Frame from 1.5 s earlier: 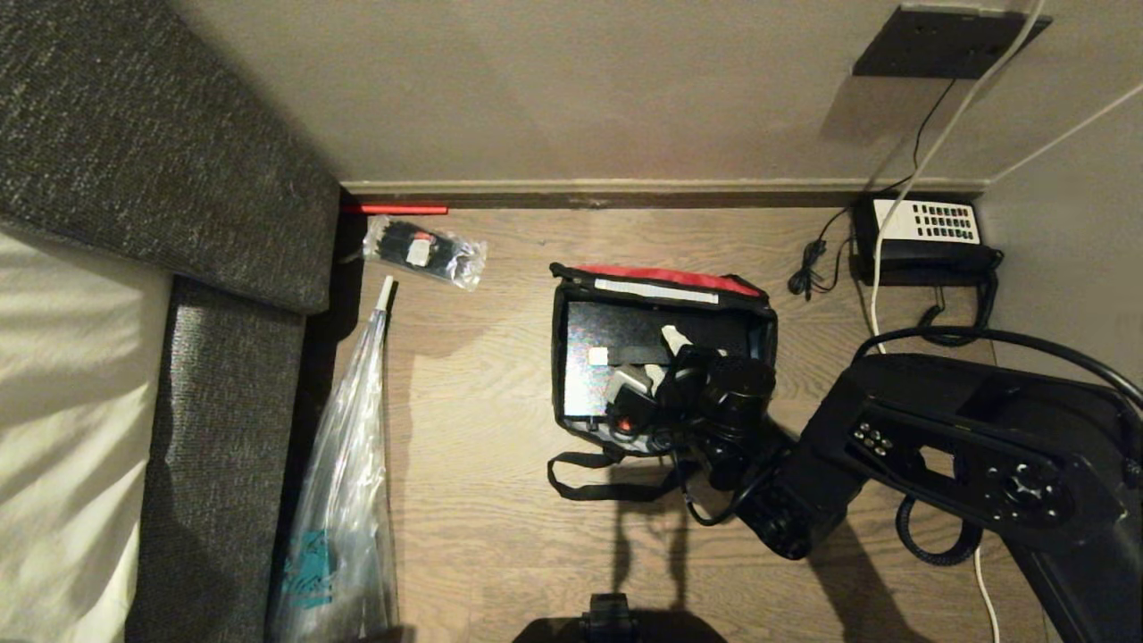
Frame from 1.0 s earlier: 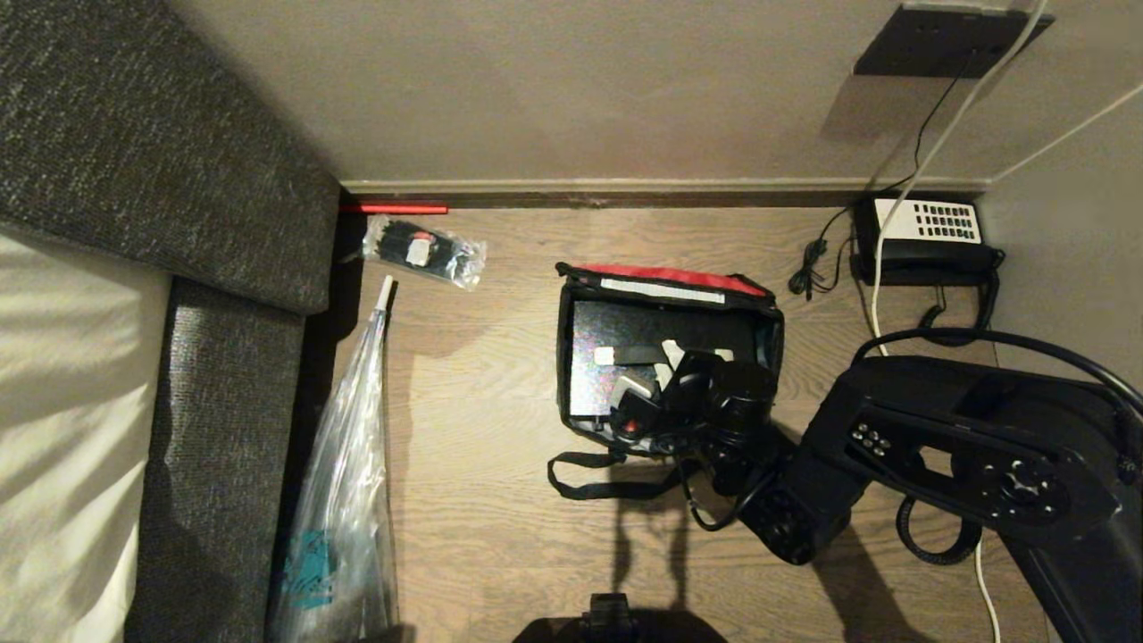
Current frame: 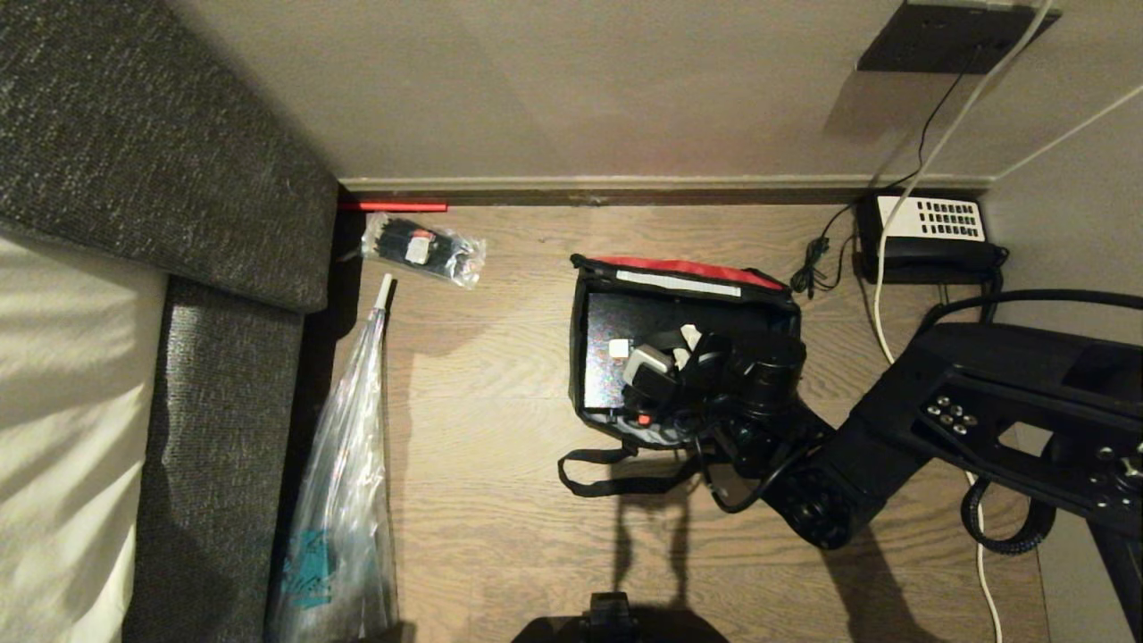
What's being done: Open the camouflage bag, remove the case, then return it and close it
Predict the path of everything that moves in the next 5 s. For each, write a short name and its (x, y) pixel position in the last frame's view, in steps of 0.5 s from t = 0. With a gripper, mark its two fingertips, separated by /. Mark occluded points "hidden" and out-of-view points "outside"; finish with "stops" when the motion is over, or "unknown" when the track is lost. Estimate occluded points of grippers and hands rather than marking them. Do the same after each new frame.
camouflage bag with red flap: (684, 352) (683, 352) (682, 352) (682, 352) (682, 352) (682, 352) (684, 350) (689, 340) (693, 332) stops
black case with handle: (677, 352) (676, 351) (675, 350) (675, 350) (675, 350) (675, 350) (676, 348) (681, 338) stops
robot's right gripper: (671, 319)/(677, 308) (674, 302)/(675, 300) (675, 312)/(676, 310) (673, 334)/(674, 333) (677, 341)/(678, 339) (675, 336)/(676, 334) (674, 333)/(675, 331) (674, 333)/(675, 331) (674, 327)/(675, 325) (677, 327)/(692, 294) (673, 355)/(689, 295)

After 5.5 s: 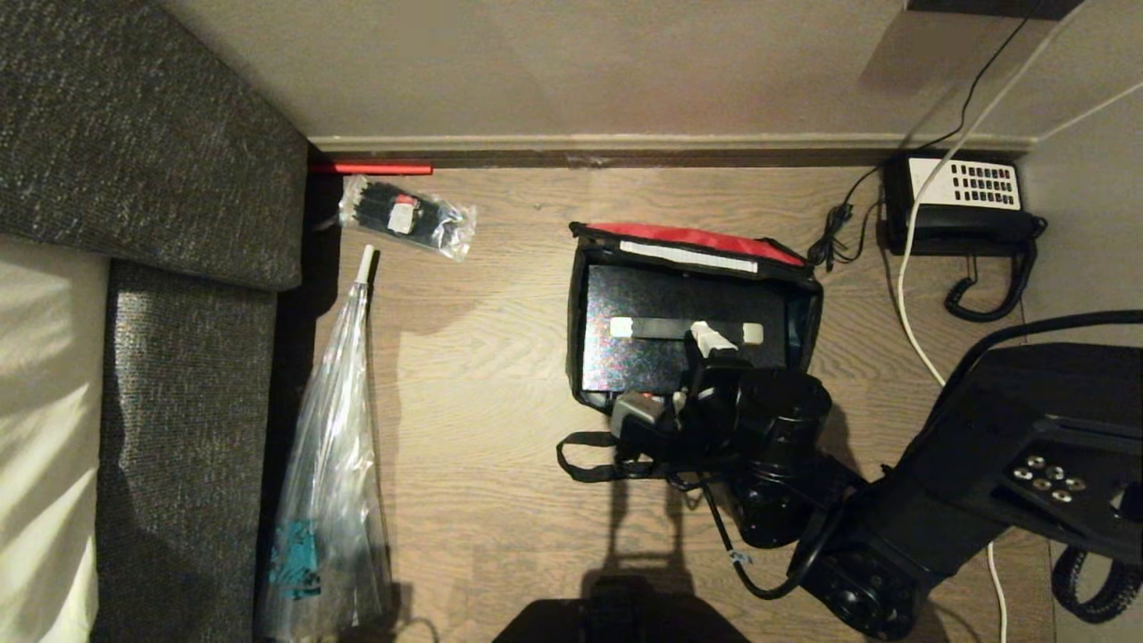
robot's right gripper: (672, 376)/(692, 309) (684, 382)/(700, 314) (694, 387)/(712, 318) (705, 380)/(727, 309) (702, 375)/(726, 305) (695, 363)/(721, 294) (690, 358)/(716, 289) (691, 357)/(717, 287) (691, 352)/(719, 282) stops

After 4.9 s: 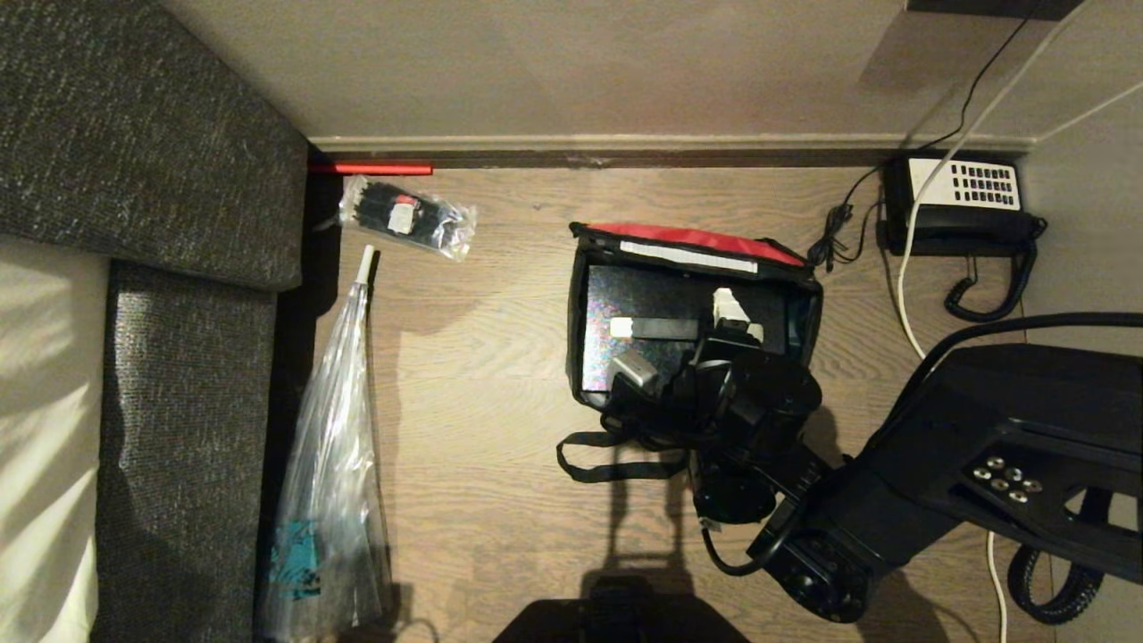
camouflage bag with red flap: (693, 330) (693, 330) (691, 313) stops
robot's right gripper: (692, 346)/(720, 275) (694, 344)/(722, 273) (692, 341)/(721, 270) (692, 344)/(721, 274) (689, 344)/(710, 274) (674, 333)/(694, 265) (664, 337)/(683, 272) (677, 324)/(693, 261) stops

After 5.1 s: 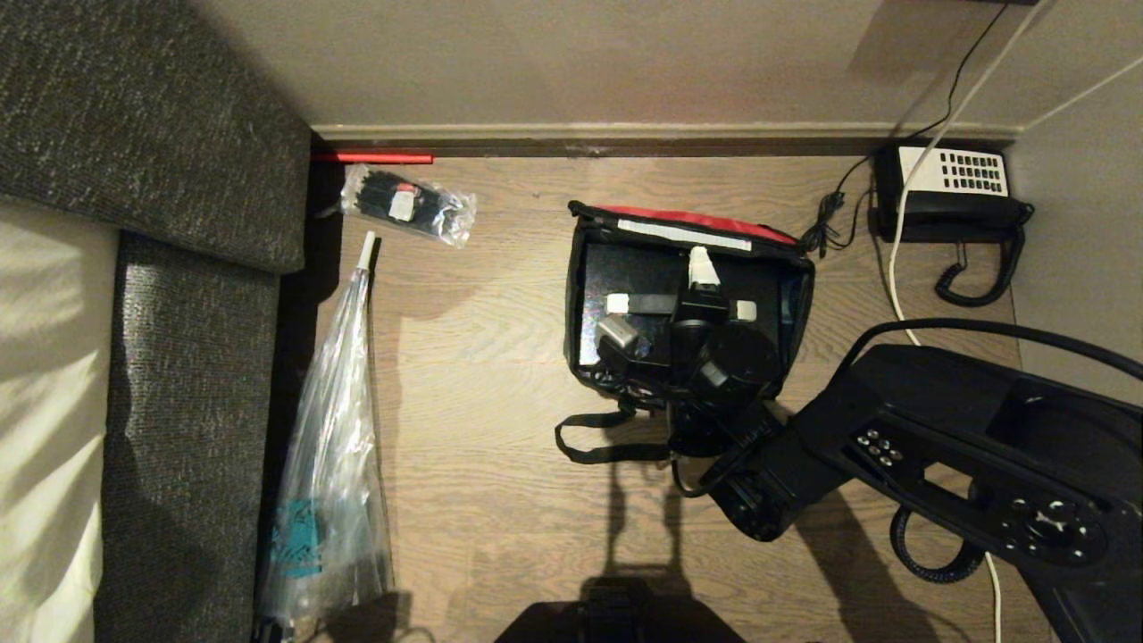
camouflage bag with red flap: (688, 307) (688, 307) (686, 306) (686, 305) (687, 303) (688, 302) (688, 301) (689, 300) (709, 299) stops
black case with handle: (680, 309) (680, 309) (680, 308) (680, 306) (680, 305) (680, 304) (681, 303) (682, 302) (703, 299) stops
robot's right gripper: (682, 320)/(699, 262) (690, 326)/(704, 271) (688, 325)/(705, 271) (687, 321)/(705, 268) (690, 324)/(708, 273) (689, 326)/(706, 275) (693, 325)/(699, 303) (696, 315)/(697, 310) (718, 285)/(720, 279) (709, 269)/(712, 262) (710, 266)/(713, 259)

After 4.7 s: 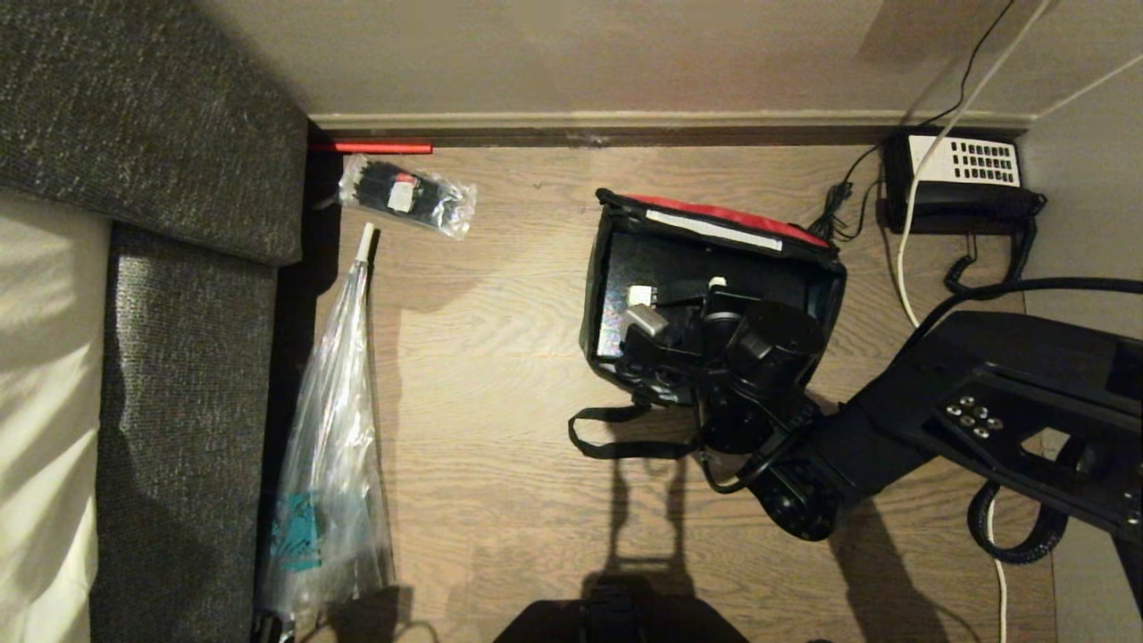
robot's right gripper: (709, 268)/(712, 262) (711, 261)/(714, 254) (717, 247)/(718, 245) (714, 281)/(715, 279) (695, 331)/(705, 289) (696, 328)/(713, 272) (699, 314)/(719, 260) (703, 307)/(724, 255) (700, 315)/(724, 264) stops

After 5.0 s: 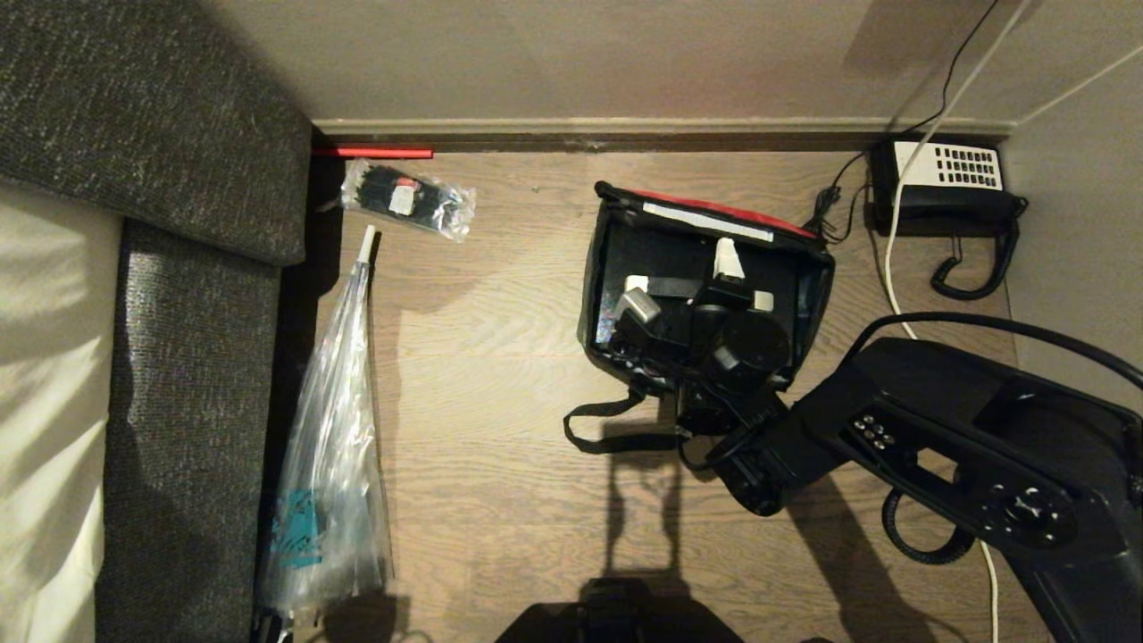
camouflage bag with red flap: (704, 295) (704, 293) (705, 293) (705, 293) (707, 288) (709, 284) (711, 280) (711, 279) (691, 291) (691, 289) (680, 282)
black case with handle: (698, 296) (698, 293) (700, 294) (700, 295) (702, 290) (704, 285) (705, 282) (704, 281) (686, 293) (685, 290) (675, 280)
robot's right gripper: (700, 313)/(724, 266) (696, 321)/(718, 276) (701, 321)/(705, 311) (702, 318)/(704, 315) (706, 302)/(707, 299) (710, 292)/(712, 288) (701, 281)/(703, 278) (687, 271)/(689, 268) (679, 261)/(681, 257) (678, 249)/(680, 244) (678, 229)/(681, 225)

